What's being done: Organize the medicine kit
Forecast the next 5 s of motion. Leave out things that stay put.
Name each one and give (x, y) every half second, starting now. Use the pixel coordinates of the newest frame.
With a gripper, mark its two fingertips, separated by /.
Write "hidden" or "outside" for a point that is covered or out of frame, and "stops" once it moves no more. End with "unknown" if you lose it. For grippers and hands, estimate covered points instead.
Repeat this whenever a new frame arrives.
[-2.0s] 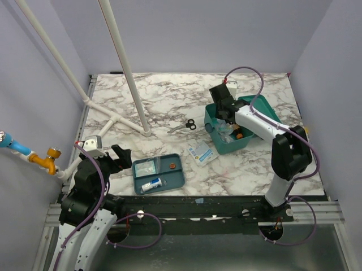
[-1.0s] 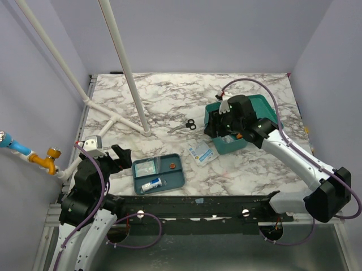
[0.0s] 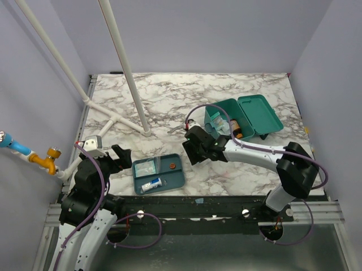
white and blue packet: hidden hidden hidden (200, 147) (202, 132) (212, 127) (222, 122) (227, 119) stops
robot's right gripper: (191, 159)/(200, 154) (192, 158)/(201, 154) (197, 154)/(197, 154) (194, 150)/(194, 150) (200, 133)/(200, 133) (220, 118)/(220, 118) (226, 117)/(226, 117) (223, 117)/(228, 116) (224, 107)/(234, 106) (208, 98)/(221, 94) (179, 114)/(190, 110)

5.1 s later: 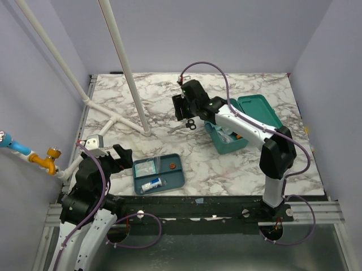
black-handled scissors: (185, 126) (185, 126) (185, 126) (185, 126) (188, 133) (192, 145) (196, 155) (199, 163) (200, 168) stops
robot's right gripper: (176, 115)/(187, 111) (174, 116)/(181, 114) (179, 119)/(179, 119) (184, 122)/(184, 122) (190, 127)/(190, 127) (196, 140)/(196, 140) (200, 156)/(200, 156) (205, 164)/(206, 164) (197, 159)/(205, 157) (196, 162)/(204, 160) (195, 159)/(200, 158)

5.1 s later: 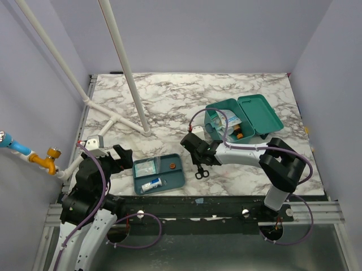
black-handled scissors: (200, 168) (200, 169) (205, 172) (203, 171) (198, 167) (193, 163) (191, 161) (191, 162) (191, 166) (187, 181) (183, 194)
robot's left gripper: (109, 154)/(130, 150) (124, 152)/(143, 152) (142, 157)/(157, 159) (165, 167)/(178, 172) (175, 168)/(189, 172) (181, 168)/(194, 172) (188, 169)/(195, 171) (190, 171)/(190, 171) (190, 176)/(190, 176) (182, 193)/(182, 194) (174, 206)/(174, 206)
robot's right gripper: (196, 158)/(198, 157) (198, 159)/(199, 159) (204, 162)/(205, 162) (203, 161)/(204, 161) (202, 157)/(202, 157) (194, 150)/(195, 150) (190, 149)/(190, 149) (189, 149)/(193, 149) (192, 151)/(201, 146) (195, 169)/(199, 158) (192, 182)/(192, 171)

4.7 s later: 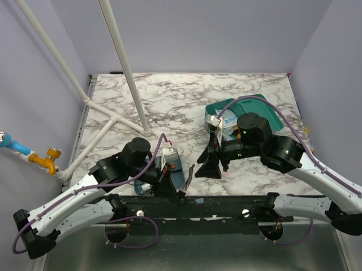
black-handled scissors: (186, 187) (181, 198) (181, 199) (180, 199) (181, 195) (186, 170) (200, 141) (224, 112) (222, 118) (222, 122) (221, 126)
robot's left gripper: (179, 199)/(179, 199) (173, 207)/(173, 207) (173, 207)/(173, 208) (173, 207)/(173, 208) (172, 204)/(172, 208) (161, 172)/(169, 186) (141, 159)/(156, 168) (141, 158)/(156, 167) (138, 158)/(153, 167) stops
robot's right gripper: (195, 174)/(197, 162) (192, 184)/(191, 174) (189, 187)/(187, 179) (187, 188)/(186, 184) (186, 187)/(186, 187) (190, 172)/(190, 172) (206, 138)/(206, 138) (231, 109)/(231, 109) (230, 117)/(230, 117) (228, 119)/(228, 119) (227, 126)/(232, 130)

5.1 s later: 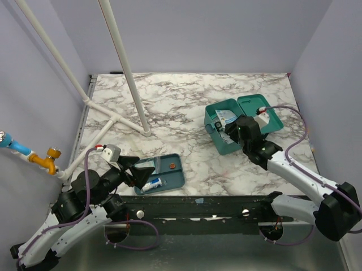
robot's left gripper: (139, 158)/(154, 167) (138, 157)/(153, 166) (136, 156)/(152, 164) (133, 155)/(150, 162) (129, 155)/(145, 161) stops
robot's right gripper: (228, 125)/(234, 129) (226, 115)/(236, 117) (204, 132)/(212, 129) (181, 155)/(186, 144) (171, 174)/(171, 162) (167, 176)/(166, 169) (168, 175)/(167, 170) (163, 173)/(162, 168) (158, 176)/(157, 171) (154, 173)/(154, 173) (161, 172)/(161, 172)

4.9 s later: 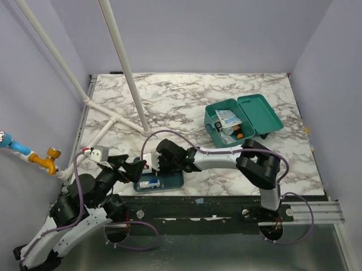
blue divided tray: (158, 173) (166, 166) (180, 151) (199, 132) (217, 112) (225, 112) (228, 116) (228, 118) (228, 120) (227, 123) (223, 126)
teal medicine box with lid: (242, 122) (242, 122) (242, 122) (242, 122) (242, 122) (242, 122) (242, 122) (242, 122) (241, 123) (240, 124) (235, 126)
robot's right gripper: (159, 173)/(159, 173) (167, 167)/(167, 167) (175, 147)/(175, 147) (201, 124)/(201, 124) (219, 111)/(219, 111) (227, 112)/(227, 112) (229, 116)/(229, 116) (228, 119)/(228, 119) (229, 121)/(229, 121) (229, 125)/(229, 125) (219, 132)/(219, 132)

